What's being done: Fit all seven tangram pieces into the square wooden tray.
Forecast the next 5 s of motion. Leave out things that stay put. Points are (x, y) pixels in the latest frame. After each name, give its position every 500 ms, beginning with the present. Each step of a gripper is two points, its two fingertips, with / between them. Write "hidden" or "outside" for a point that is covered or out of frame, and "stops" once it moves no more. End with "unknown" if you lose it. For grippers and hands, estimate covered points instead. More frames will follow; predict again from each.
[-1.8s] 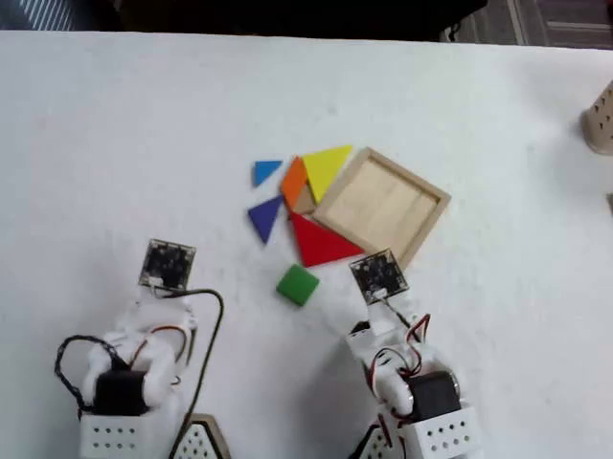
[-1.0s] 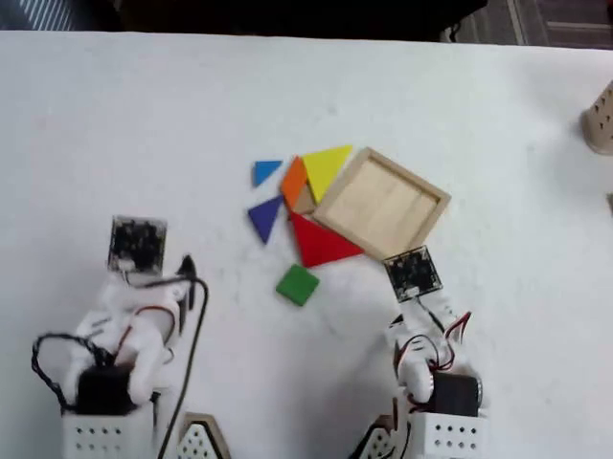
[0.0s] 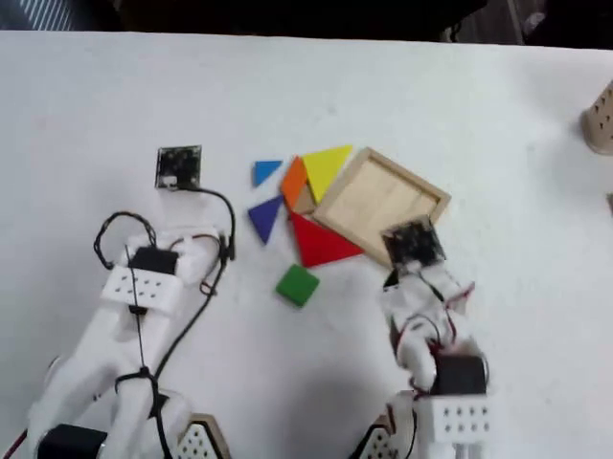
square wooden tray: (382, 208) (382, 207) (385, 211) (399, 235) (406, 251) (406, 249) (408, 238) (410, 230) stops
large red triangle: (320, 243) (320, 243) (319, 244) (316, 249) (309, 256) stops
left gripper: (190, 235)/(226, 240) (179, 234)/(216, 236) (170, 233)/(209, 232) (171, 234)/(209, 233) (171, 238)/(211, 237) (171, 238)/(211, 237) (172, 238)/(211, 237) (194, 245)/(241, 245) (229, 256)/(291, 259) (267, 255)/(328, 257) (284, 251)/(340, 251)
right gripper: (393, 273)/(413, 265) (378, 250)/(392, 244) (369, 235)/(378, 229) (384, 249)/(392, 243) (389, 264)/(397, 258) (373, 255)/(381, 249) (371, 226)/(381, 223) (379, 221)/(389, 219) (387, 238)/(396, 236) (390, 245)/(400, 243) (391, 246)/(400, 244)

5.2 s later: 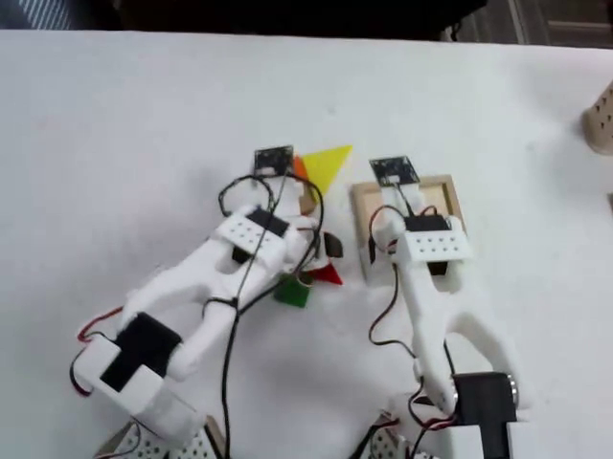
large red triangle: (309, 256) (310, 256) (311, 256) (313, 254) (316, 248) (319, 241) (322, 234) (324, 229) (326, 229) (326, 228) (334, 221)
left gripper: (284, 251)/(341, 250) (286, 254)/(339, 254) (288, 258)/(336, 258) (291, 259)/(333, 259) (297, 247)/(325, 247) (304, 236)/(320, 235) (310, 228)/(323, 228) (316, 224)/(328, 224) (319, 224)/(330, 224) (320, 224)/(331, 224) (327, 216)/(339, 217)
right gripper: (391, 246)/(400, 244) (390, 246)/(400, 244) (390, 246)/(400, 244) (390, 246)/(399, 244) (390, 246)/(399, 244) (390, 246)/(400, 244) (393, 244)/(403, 242) (403, 240)/(413, 239) (422, 239)/(432, 238) (449, 245)/(459, 246) (469, 264)/(479, 266)

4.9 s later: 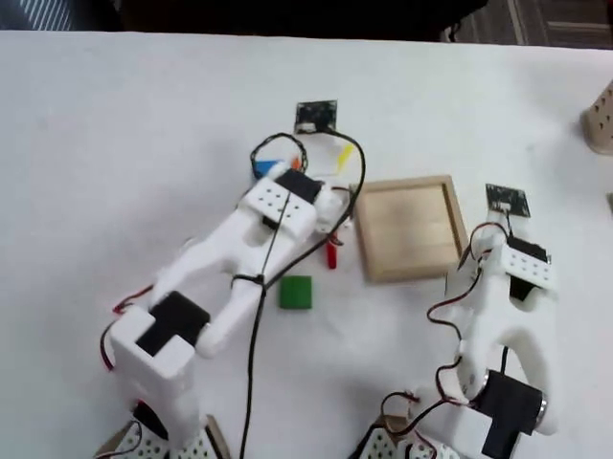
square wooden tray: (409, 229) (409, 229) (409, 229) (409, 229) (409, 229) (409, 229) (409, 227) (409, 227) (407, 235) (404, 242) (403, 246)
large red triangle: (329, 227) (352, 200) (426, 207) (424, 214) (429, 217) (432, 218) (432, 218) (432, 218) (432, 225) (431, 233) (430, 238)
left gripper: (323, 222)/(334, 223) (344, 195)/(356, 196) (417, 209)/(429, 212) (401, 208)/(455, 212) (336, 200)/(374, 199) (292, 207)/(313, 203) (237, 217)/(261, 213) (203, 225)/(230, 222) (194, 229)/(223, 226) stops
right gripper: (469, 264)/(479, 266) (469, 263)/(479, 265) (468, 263)/(478, 265) (466, 263)/(476, 265) (466, 263)/(476, 265) (463, 260)/(472, 262) (458, 245)/(467, 247) (455, 234)/(464, 235) (437, 243)/(447, 242) (426, 253)/(435, 251) (425, 256)/(434, 255)

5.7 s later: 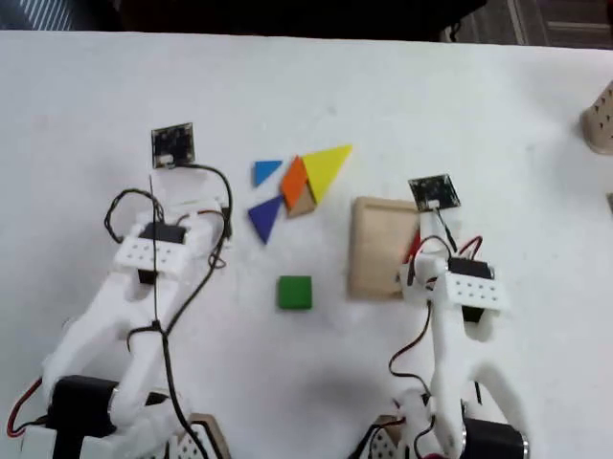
square wooden tray: (401, 251) (401, 251) (401, 251) (401, 251) (401, 251) (402, 251) (402, 251) (403, 251) (403, 251) (400, 251) (386, 255)
large red triangle: (428, 245) (423, 246) (420, 242) (420, 240) (422, 232) (423, 229) (425, 226) (426, 224) (426, 224) (422, 225) (408, 228)
right gripper: (423, 260)/(433, 259) (418, 251)/(427, 250) (409, 234)/(419, 233) (424, 239)/(433, 239) (417, 230)/(426, 230) (423, 229)/(433, 229) (429, 228)/(439, 229) (438, 226)/(448, 227) (453, 218)/(462, 220) (458, 209)/(466, 213) (443, 214)/(452, 217)

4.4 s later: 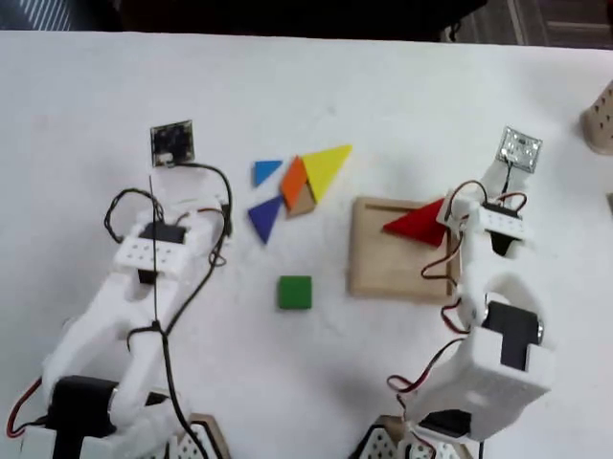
square wooden tray: (403, 251) (386, 255) (386, 255) (386, 255) (386, 255) (386, 255) (385, 258) (383, 263) stops
large red triangle: (425, 225) (408, 228) (407, 228) (406, 229) (406, 229) (417, 227) (415, 232) (408, 244) (402, 244) (393, 247) (391, 248)
right gripper: (461, 208)/(469, 212) (445, 212)/(455, 215) (431, 219)/(441, 222) (417, 227)/(426, 229) (423, 212)/(433, 213) (439, 190)/(449, 193) (442, 193)/(451, 196) (438, 211)/(447, 213) (424, 232)/(434, 233) (399, 234)/(409, 234) (379, 247)/(389, 245)

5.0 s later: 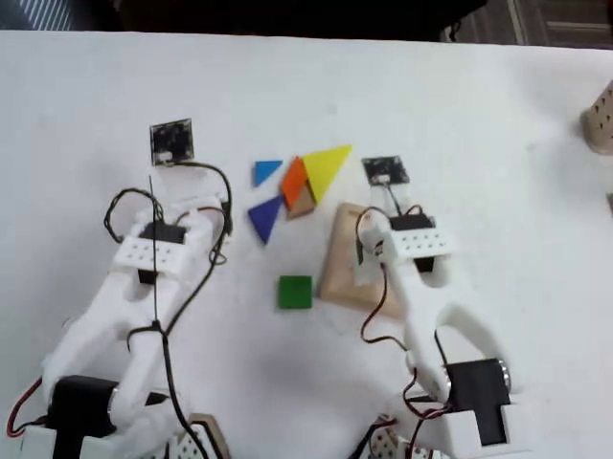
square wooden tray: (383, 263) (383, 263) (383, 263) (383, 263) (382, 271) (381, 276) stops
large red triangle: (391, 248) (391, 248) (391, 249) (391, 251) (387, 266) (385, 275) (385, 275) (388, 269) (393, 258) (394, 254) (393, 250)
right gripper: (379, 247)/(389, 245) (368, 229)/(377, 227) (389, 217)/(398, 215) (409, 205)/(419, 204) (422, 213)/(432, 212) (421, 239)/(431, 238) (374, 266)/(384, 263) (360, 260)/(370, 257) (375, 232)/(385, 230) (401, 237)/(410, 236) (404, 242)/(413, 241)

